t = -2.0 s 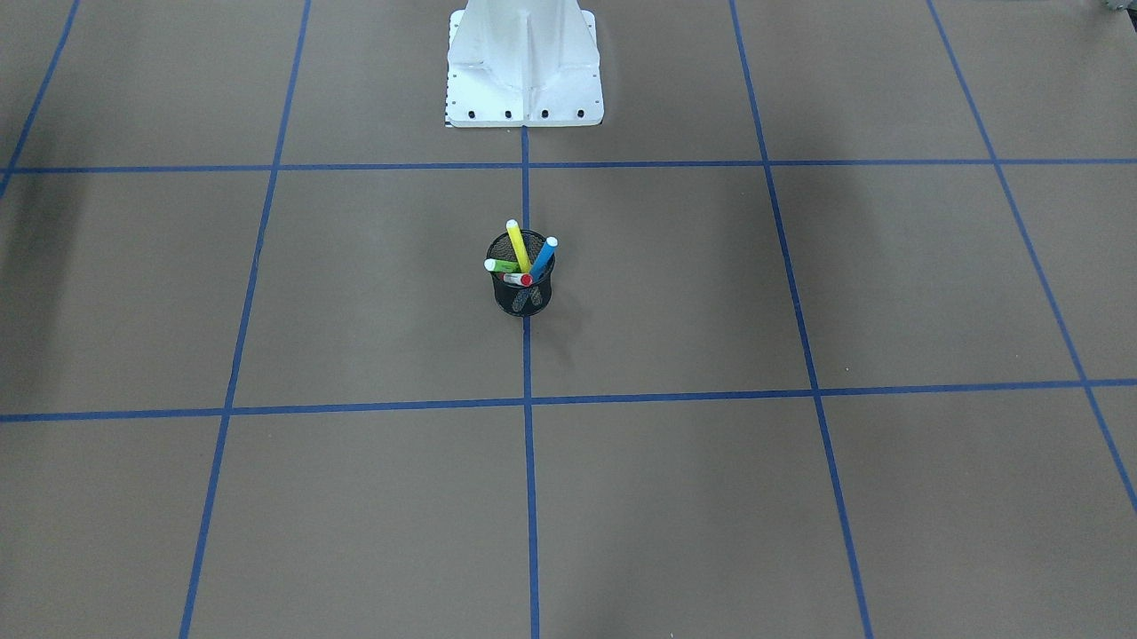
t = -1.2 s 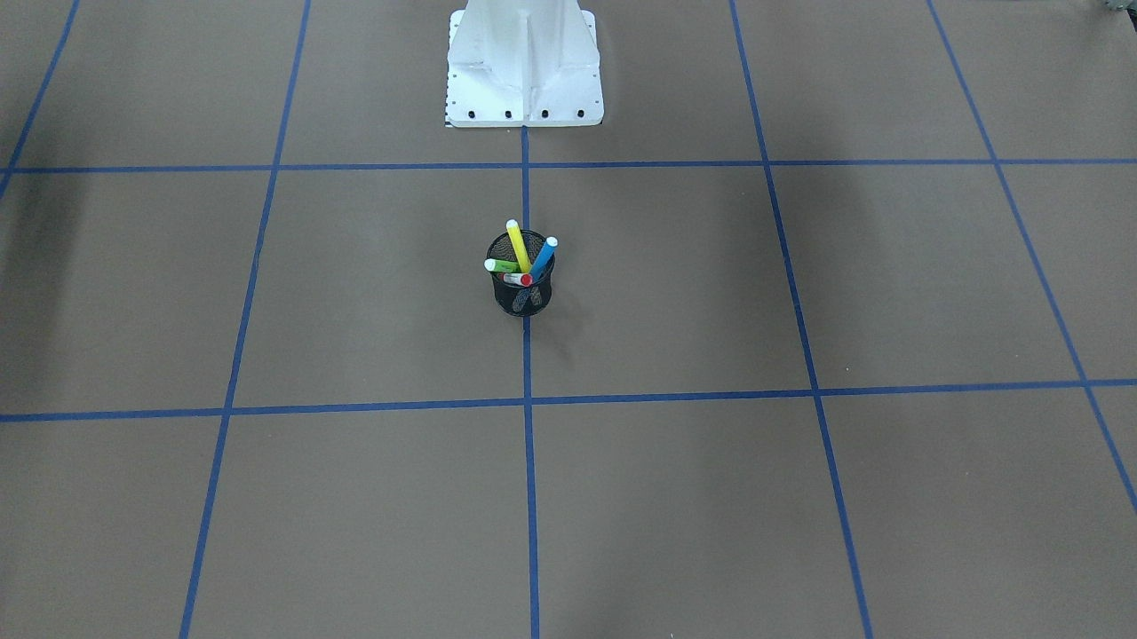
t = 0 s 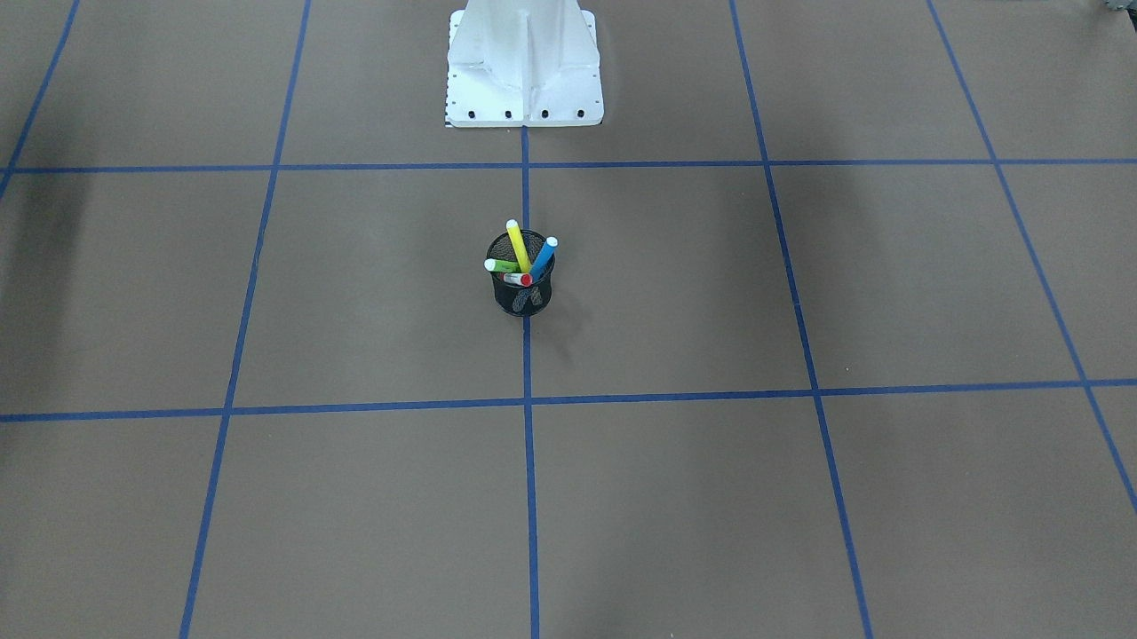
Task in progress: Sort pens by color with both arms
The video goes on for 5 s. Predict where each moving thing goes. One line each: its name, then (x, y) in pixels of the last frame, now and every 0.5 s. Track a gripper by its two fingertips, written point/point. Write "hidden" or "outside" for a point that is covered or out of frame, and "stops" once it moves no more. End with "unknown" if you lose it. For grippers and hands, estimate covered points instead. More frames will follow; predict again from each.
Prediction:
robot's right gripper: outside outside (45, 248)/outside (268, 239)/(199, 248) (457, 193)/(394, 198) (564, 208)/(515, 213) (587, 225)/(547, 233) (577, 240)/(539, 249) (568, 246)/(537, 253) (562, 248)/(535, 253) (557, 249)/(534, 254)

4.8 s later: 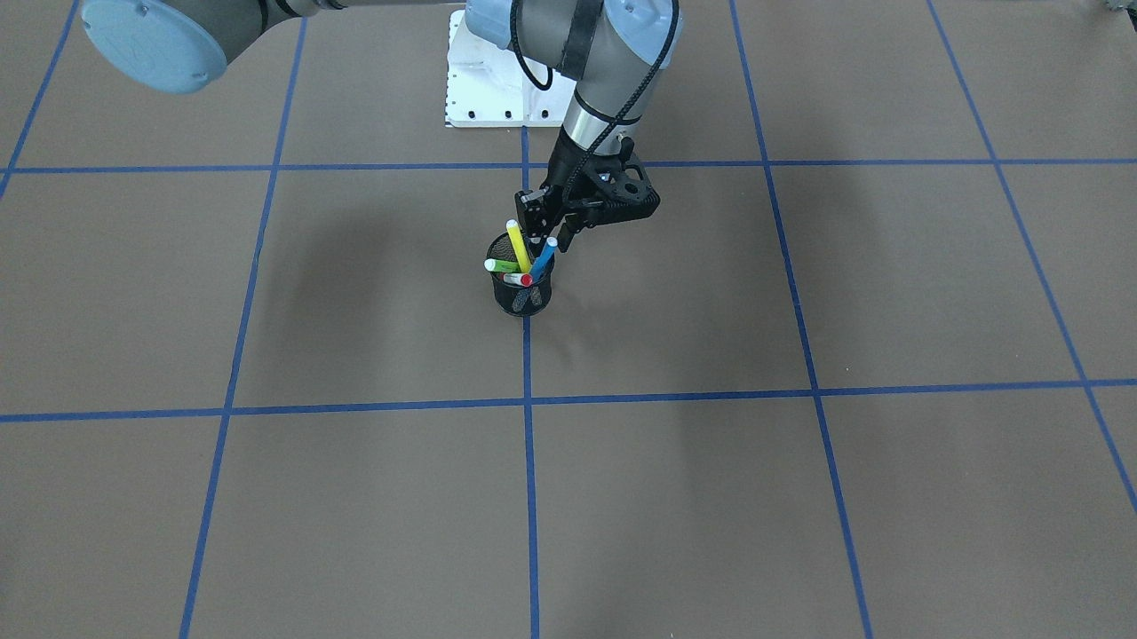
blue marker pen: (535, 273) (535, 269) (535, 266) (536, 255) (533, 230) (500, 228) (452, 358) (411, 463) (405, 462) (400, 461) (394, 458)
robot's right gripper: (558, 249)/(534, 253) (553, 250)/(539, 253) (551, 248)/(539, 250) (552, 225)/(540, 227) (552, 195)/(540, 197) (513, 188)/(498, 190) (446, 318)/(429, 320) (418, 444)/(401, 445) (416, 447)/(400, 447) (408, 423)/(393, 424) (396, 418)/(381, 418)

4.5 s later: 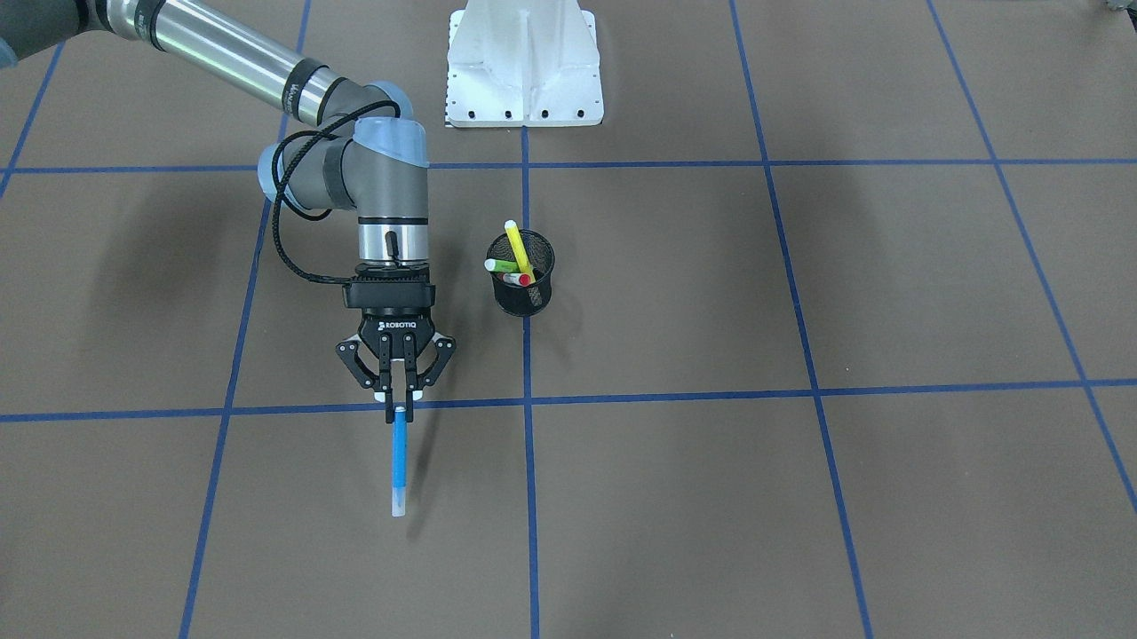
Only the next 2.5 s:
robot's right gripper: (408, 423)/(393, 424) (396, 418)/(381, 418) (389, 415)/(375, 415) (391, 413)/(374, 414) (403, 408)/(365, 411) (396, 380)/(341, 385)

